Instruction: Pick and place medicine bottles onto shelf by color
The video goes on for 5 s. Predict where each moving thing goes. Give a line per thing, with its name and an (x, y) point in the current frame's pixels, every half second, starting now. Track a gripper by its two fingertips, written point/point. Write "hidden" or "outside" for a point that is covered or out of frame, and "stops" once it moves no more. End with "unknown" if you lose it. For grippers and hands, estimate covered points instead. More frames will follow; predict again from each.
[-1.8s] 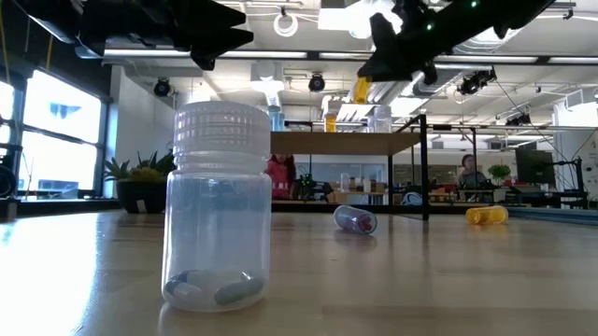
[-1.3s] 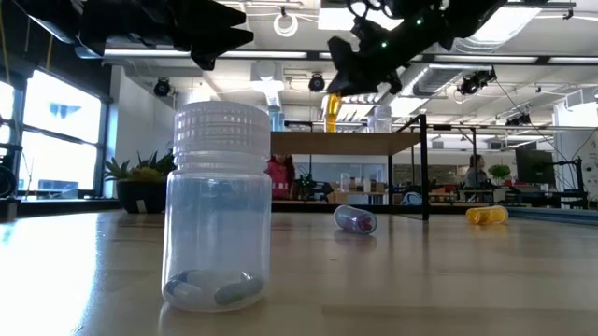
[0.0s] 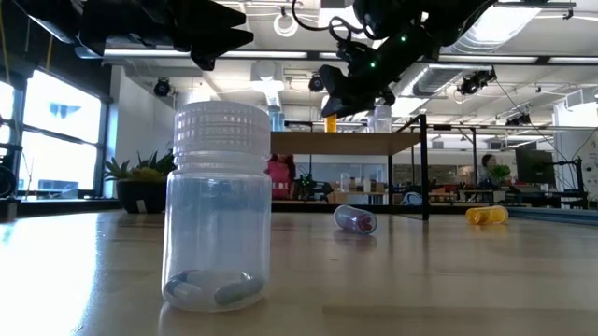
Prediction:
clear wide pill bottle: (219, 206) (219, 206) (219, 206) (219, 206) (219, 206) (219, 206) (219, 206) (219, 206) (220, 206) (226, 207) (241, 200)
robot's left gripper: (253, 38)/(247, 22) (253, 38)/(247, 23) (251, 55)/(245, 41) (250, 59)/(244, 44) (237, 61)/(220, 42) (214, 98)/(185, 78) (190, 107)/(134, 75) (223, 172)/(158, 149) (235, 229)/(156, 214) (274, 244)/(194, 232) (296, 286)/(220, 286)
robot's right gripper: (323, 117)/(334, 118) (324, 98)/(335, 101) (326, 75)/(335, 86) (359, 70)/(367, 88) (375, 46)/(380, 64) (377, 41)/(382, 59) (375, 44)/(379, 59) (376, 46)/(380, 60) stops

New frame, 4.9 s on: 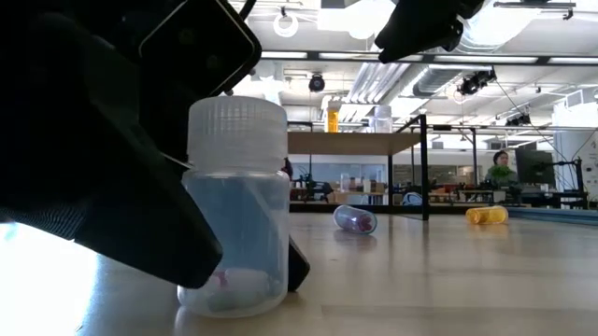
clear wide pill bottle: (235, 207) (265, 173) (295, 138) (319, 109) (322, 105) (324, 99) (328, 91) (329, 91) (332, 77) (343, 24) hidden
robot's left gripper: (297, 284)/(218, 285) (282, 282)/(234, 279) (327, 178)/(312, 168) (330, 141)/(335, 137) (334, 134)/(339, 131) (336, 131)/(341, 128) (342, 118)/(349, 113) (342, 118)/(349, 113) (337, 120)/(343, 116) (296, 72)/(294, 60) (274, 43)/(272, 31)
robot's right gripper: (379, 48)/(381, 62) (381, 48)/(383, 62) (376, 18)/(371, 37) outside/(353, 2) outside/(332, 19) (327, 59)/(318, 71) (322, 63)/(315, 74) (321, 65)/(316, 73) (326, 67)/(321, 74) outside outside

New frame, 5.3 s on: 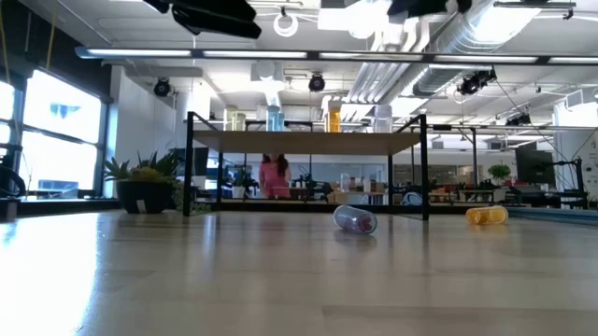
clear wide pill bottle: (394, 33) (389, 96) (382, 113) (382, 114) (392, 116) stops
robot's left gripper: (262, 35)/(257, 22) (240, 55)/(233, 45) (240, 55)/(234, 44) (240, 55)/(234, 44) (240, 56)/(233, 44) (240, 56)/(233, 44) (240, 56)/(233, 44) (240, 56)/(233, 44) (240, 56)/(233, 44) (240, 56)/(233, 44) (211, 57)/(193, 39)
robot's right gripper: (388, 16)/(395, 20) (382, 83)/(389, 86) (374, 101)/(381, 103) (375, 104)/(382, 106) (382, 105)/(389, 107) (383, 106)/(392, 109) (383, 106)/(393, 109) (379, 96)/(390, 100) (381, 75)/(390, 81) (410, 63)/(416, 75) (392, 64)/(395, 82)

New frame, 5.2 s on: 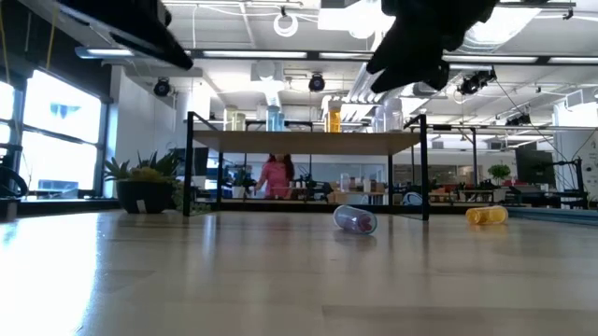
blue bottle with red pills: (355, 219) (355, 219) (355, 219) (359, 219) (363, 213) (342, 152) hidden hidden hidden hidden hidden
robot's left gripper: (196, 64)/(178, 49) (192, 73)/(177, 60) (191, 79)/(173, 62) (192, 77)/(174, 60) (191, 78)/(173, 60) (195, 74)/(176, 58) (224, 64)/(208, 40) outside outside outside outside
robot's right gripper: (370, 74)/(374, 91) (346, 117)/(358, 130) (357, 198)/(372, 203) (356, 223)/(372, 226) (368, 231)/(375, 232) (347, 171)/(351, 175) (318, 23)/(319, 36) outside outside outside outside

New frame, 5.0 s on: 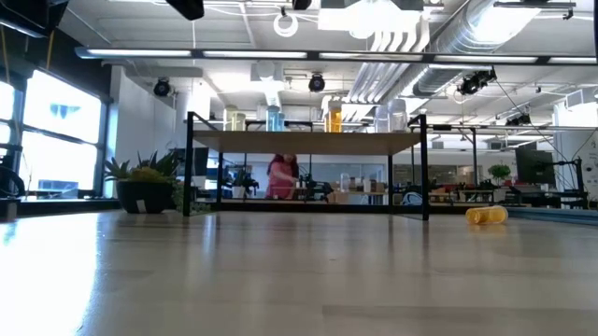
blue bottle with red pills: hidden hidden hidden (236, 26) (240, 55) (246, 68) (248, 63) (250, 52) (251, 42) stops
robot's left gripper: outside outside outside outside (247, 52)/(248, 47) (252, 71)/(255, 67) (258, 53)/(257, 46) (258, 52)/(257, 45) (260, 38)/(258, 29) stops
robot's right gripper: outside outside outside (256, 31)/(264, 46) outside outside outside (250, 0)/(249, 18) (249, 13)/(249, 29) stops

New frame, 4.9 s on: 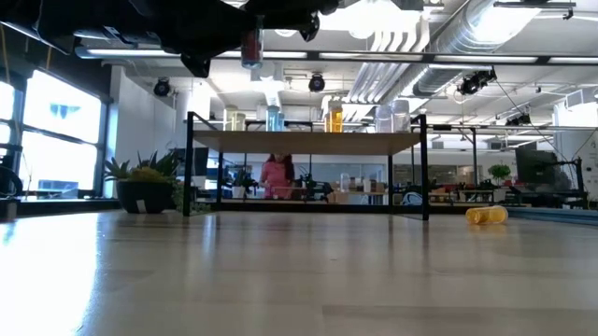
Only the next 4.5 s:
blue bottle with red pills: (252, 38) (252, 39) (253, 41) (263, 29) (271, 15) (278, 25) (274, 40) (271, 91) (275, 103) (287, 92)
robot's left gripper: (260, 34)/(258, 25) (260, 34)/(258, 25) (261, 37)/(257, 22) (254, 42)/(252, 23) (231, 23)/(226, 2) (214, 7)/outside (210, 4)/outside (209, 9)/outside (208, 14)/outside (208, 20)/(200, 1)
robot's right gripper: (251, 16)/(251, 26) (253, 19)/(252, 29) (253, 20)/(253, 30) (262, 12)/(263, 22) outside/(275, 3) (284, 9)/(288, 16) (272, 36)/(276, 42) (265, 89)/(270, 93) (266, 94)/(270, 98) (284, 60)/(287, 65)

